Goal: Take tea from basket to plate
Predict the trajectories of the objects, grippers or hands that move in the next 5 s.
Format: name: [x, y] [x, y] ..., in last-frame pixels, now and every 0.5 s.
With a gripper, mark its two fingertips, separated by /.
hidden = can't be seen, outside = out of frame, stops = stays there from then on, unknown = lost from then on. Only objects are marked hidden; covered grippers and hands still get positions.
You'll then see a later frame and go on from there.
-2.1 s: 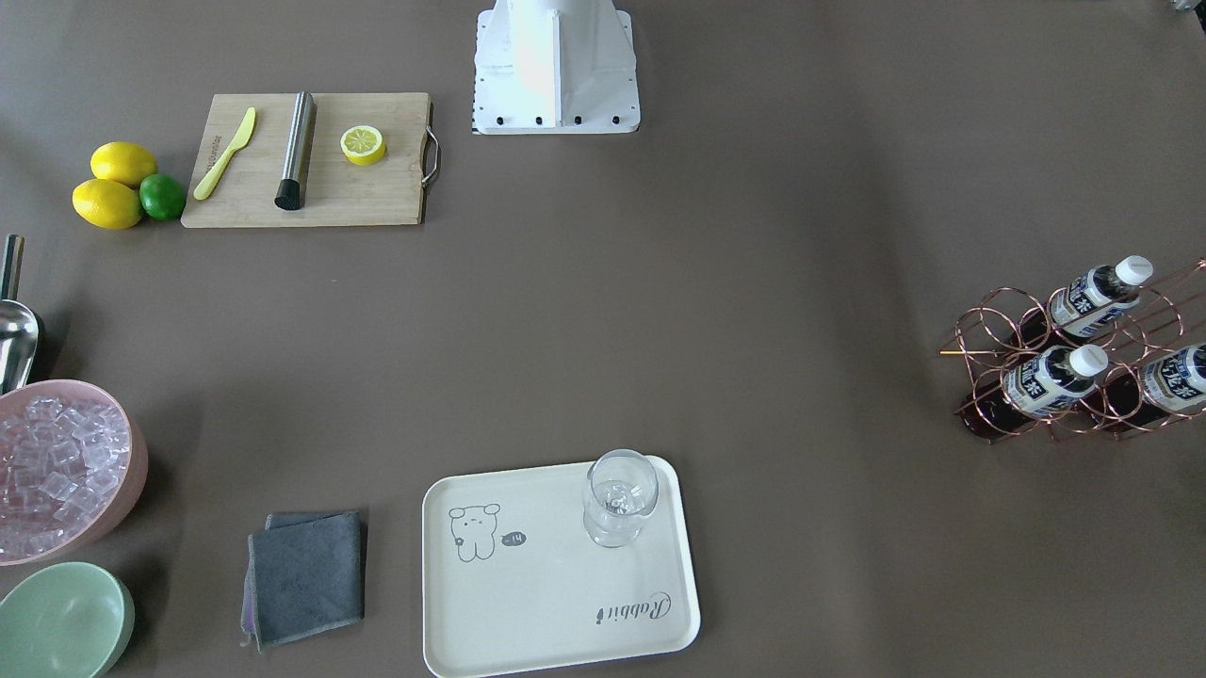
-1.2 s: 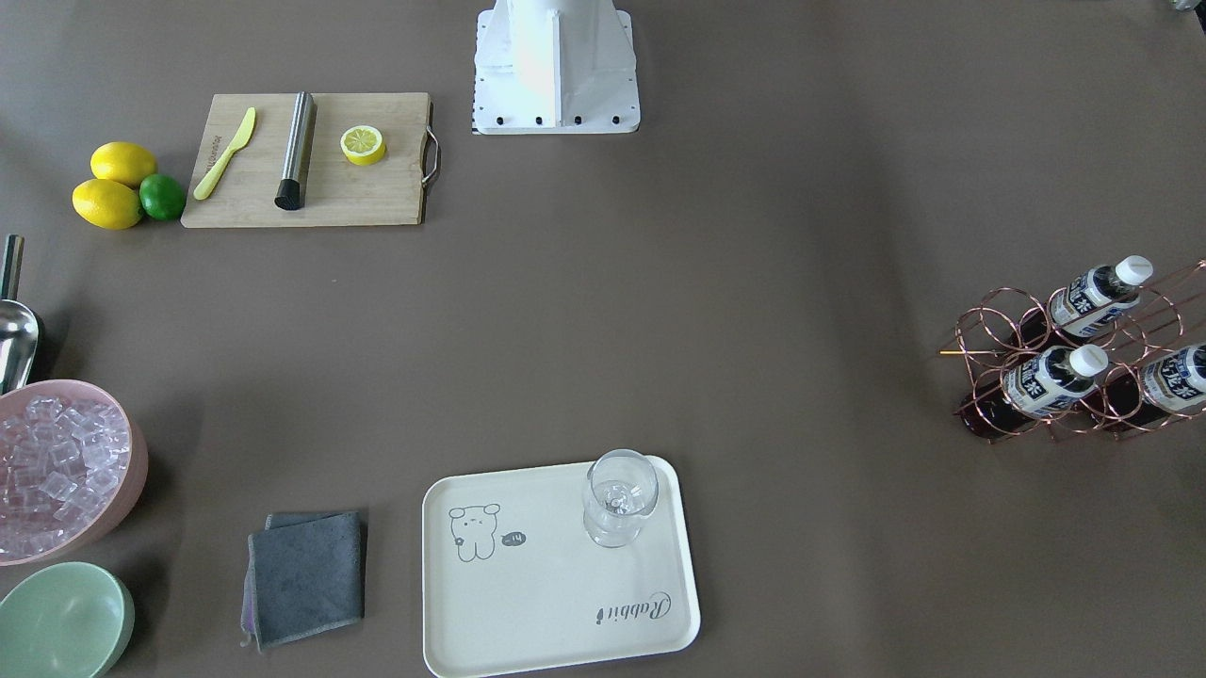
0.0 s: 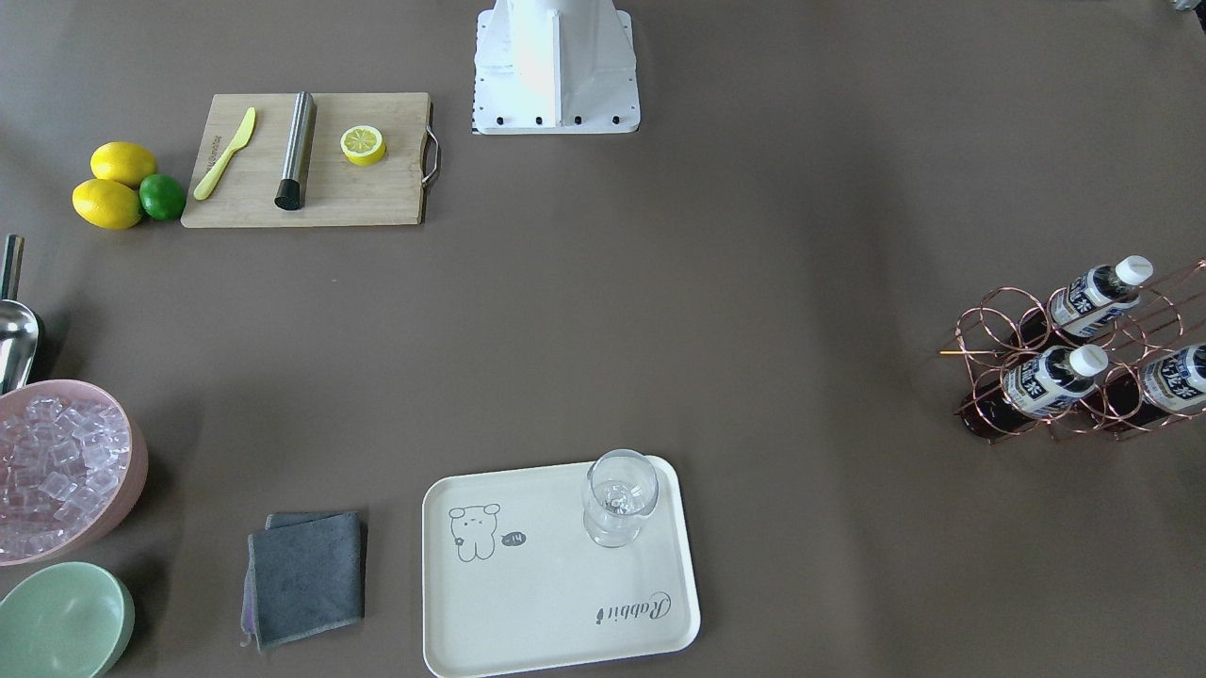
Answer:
robot's left gripper: outside outside outside outside outside outside outside/[1204, 251] outside/[1199, 252] outside outside outside

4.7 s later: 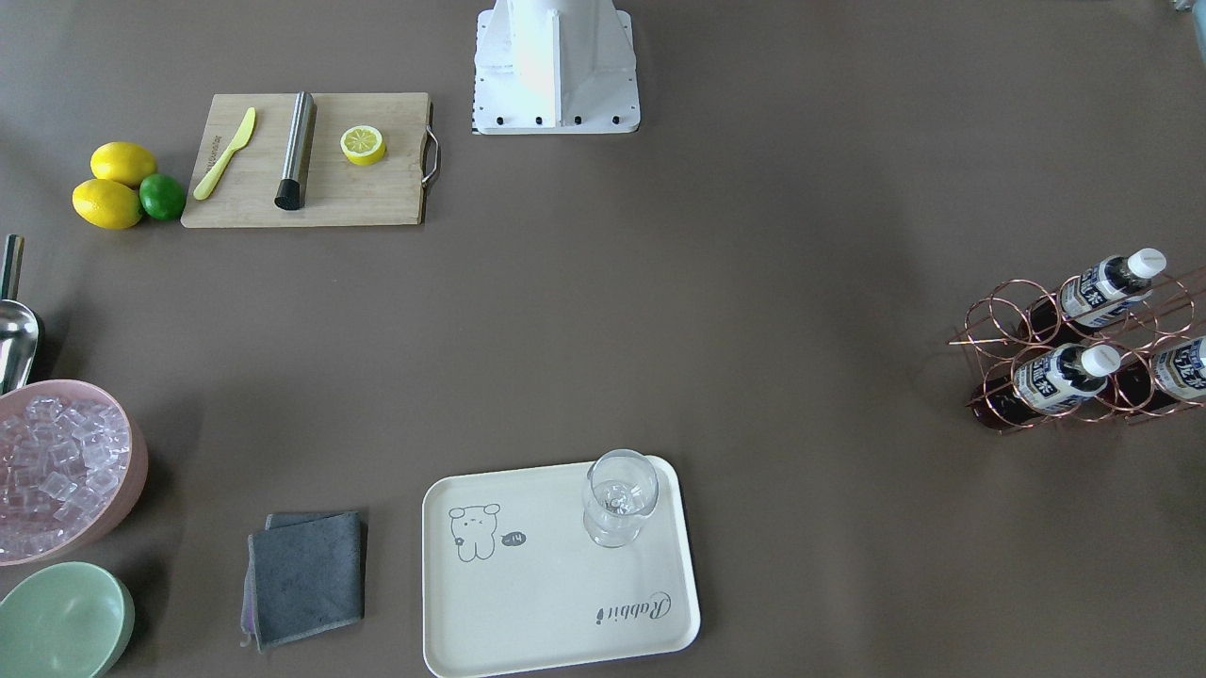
copper wire basket: [1087, 352] [1065, 340] [1034, 328] [938, 319] [833, 302] [725, 279] [641, 257] [601, 243] stops
white-capped tea bottle: [1044, 384] [1017, 378] [981, 372] [881, 362] [778, 346] [673, 322] [586, 300] [539, 280] [530, 271] stops
white-capped tea bottle: [1095, 298] [1074, 294] [1043, 289] [945, 278] [838, 260] [728, 236] [643, 217] [598, 204] stops
white-capped tea bottle: [1174, 375] [1158, 365] [1132, 355] [1032, 344] [924, 322] [812, 292] [724, 271] [676, 249] [665, 236] stops
robot's left gripper: outside outside [1179, 272]/[1166, 254] [1055, 259]/[1045, 242] [937, 238]/[926, 221] [817, 205]/[806, 189] [695, 175]/[686, 160] [621, 165]/[614, 151] [588, 156]/[583, 142] [594, 149]/[588, 135] [612, 143]/[606, 129]
robot's right gripper: outside outside outside outside outside outside [76, 281]/outside [277, 254]/[208, 319] [363, 229]/[303, 301] [463, 214]/[408, 283] [522, 198]/[471, 262]

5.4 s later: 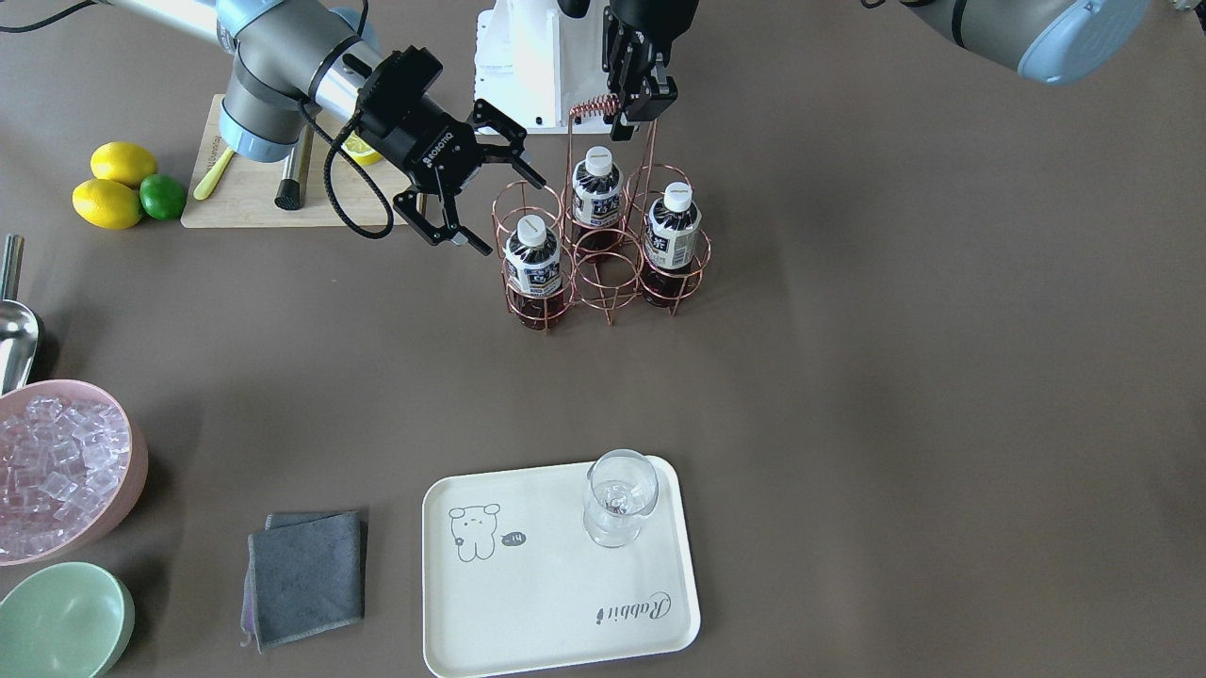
white-capped tea bottle: [535, 269] [537, 268] [539, 267] [540, 260] [542, 254] [539, 251] [516, 266] [493, 280] [478, 306] [494, 369] [506, 421]
robot's left gripper: [616, 144]/[610, 130] [623, 144]/[617, 130] [624, 144]/[617, 131] [624, 144]/[618, 131] [628, 146]/[622, 133] [629, 147]/[622, 133] [636, 149]/[631, 136] [636, 147]/[632, 138] [641, 145]/[636, 135] [653, 149]/[635, 110] [668, 149]/[639, 90]
robot's right gripper: [541, 190]/[492, 251] [558, 187]/[511, 245] [566, 198]/[518, 251] [563, 212]/[524, 254] [555, 232]/[538, 250] [561, 202]/[543, 223] [556, 169]/[534, 192] [527, 179]/[502, 203] [480, 253]/[451, 277] [501, 317]/[470, 343] [529, 405]/[496, 432]

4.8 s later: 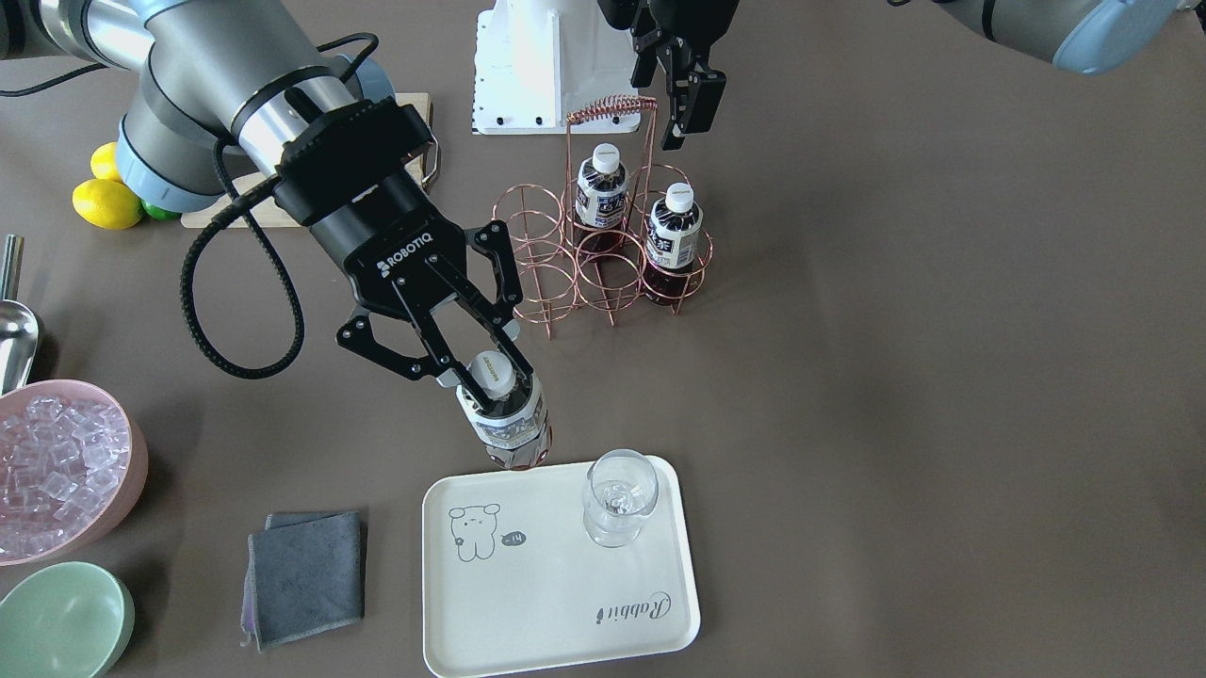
copper wire basket: [605, 237] [605, 237] [605, 237] [605, 237] [605, 238] [605, 239] [605, 240] [650, 257] [729, 285] [808, 313] [939, 324]
white-capped tea bottle: [505, 411] [508, 442] [510, 472] [506, 500] [500, 524] [488, 533] [476, 542] [470, 549] [469, 554] stops
white-capped tea bottle: [601, 196] [599, 198] [597, 200] [597, 200] [598, 200] [598, 200] [599, 201] [646, 216] [729, 241] [812, 266] [946, 275]
white-capped tea bottle: [673, 239] [673, 239] [673, 239] [673, 239] [673, 239] [674, 240] [674, 241] [726, 258] [816, 288] [907, 318] [1037, 333]
robot's left gripper: [665, 151]/[637, 93] [659, 140]/[629, 80] [654, 140]/[624, 79] [647, 151]/[616, 90] [646, 168]/[617, 110] [642, 164]/[613, 106] [626, 152]/[607, 114] [630, 145]/[622, 130] [694, 160]/[684, 144] [894, 201]/[881, 183] [1105, 214]/[1088, 196]
robot's right gripper: [524, 373]/[491, 399] [530, 434]/[496, 462] [530, 446]/[496, 474] [523, 472]/[489, 499] [519, 507]/[488, 531] [501, 520]/[470, 542] [493, 528]/[463, 549] [489, 534]/[456, 555] [515, 503]/[429, 558] [533, 490]/[443, 549] [564, 474]/[468, 534]

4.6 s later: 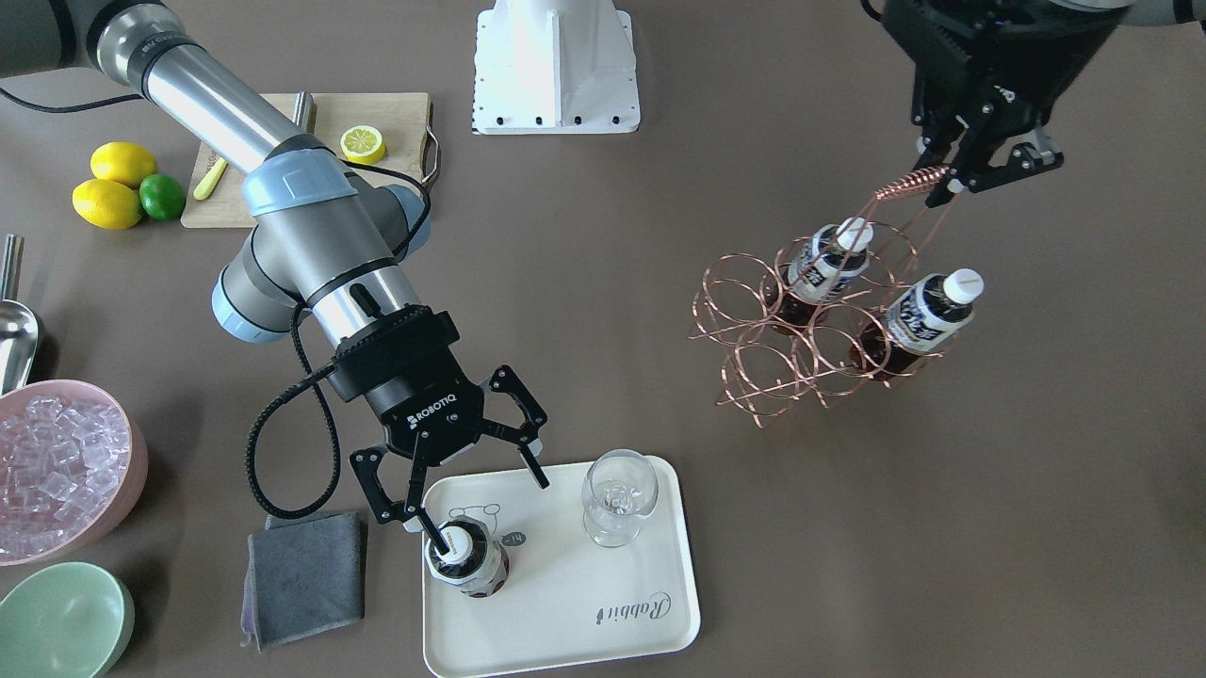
copper wire basket: [818, 316] [956, 325] [1080, 335] [1094, 349] [1104, 362] [1101, 372] [1098, 382] stops
white-capped tea bottle: [822, 269] [963, 275] [1090, 283] [1110, 304] [1124, 322] [1121, 332] [1117, 341] stops
white-capped tea bottle: [918, 322] [1053, 334] [1173, 348] [1183, 372] [1190, 392] [1187, 401] [1185, 410] stops
robot's left gripper: [922, 205]/[909, 187] [1130, 214]/[1112, 196] outside outside outside outside outside outside outside outside outside
robot's right gripper: [538, 489]/[448, 548] [566, 473]/[470, 533] [521, 475]/[413, 532] [405, 465]/[285, 502] [76, 409]/outside outside outside outside outside outside outside

